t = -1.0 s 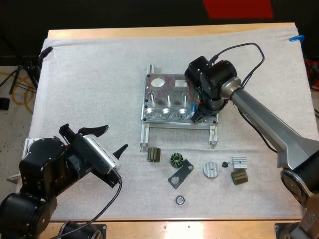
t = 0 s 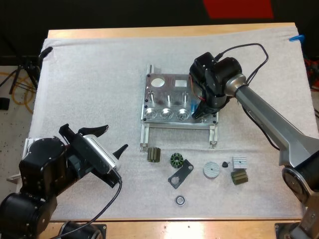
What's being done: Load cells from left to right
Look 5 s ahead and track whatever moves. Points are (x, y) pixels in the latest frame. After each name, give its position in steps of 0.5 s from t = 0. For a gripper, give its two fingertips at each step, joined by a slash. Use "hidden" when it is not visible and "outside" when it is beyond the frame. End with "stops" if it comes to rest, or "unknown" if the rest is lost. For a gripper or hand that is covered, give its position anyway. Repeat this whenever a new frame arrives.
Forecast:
robot's right gripper: (213, 108)/(217, 102) (213, 109)/(217, 103) (214, 109)/(218, 103) (215, 106)/(220, 100) (217, 102)/(222, 97) (215, 106)/(220, 101) stops

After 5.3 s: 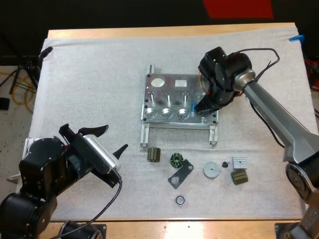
robot's left gripper: (108, 127)/(127, 143) (108, 127)/(127, 143) (108, 127)/(127, 143) (108, 127)/(127, 143) (109, 119)/(129, 135) (106, 81)/(127, 90) (70, 86)/(93, 90) (70, 123)/(95, 133) (54, 186)/(82, 194) (61, 206)/(87, 213) (75, 172)/(98, 176)
robot's right gripper: (214, 107)/(218, 102) (213, 108)/(218, 103) (212, 109)/(217, 105) (210, 109)/(218, 101) (207, 98)/(224, 81) (244, 63)/(267, 49) (308, 65)/outside (295, 111)/outside (313, 160)/outside (314, 174)/outside (294, 173)/outside

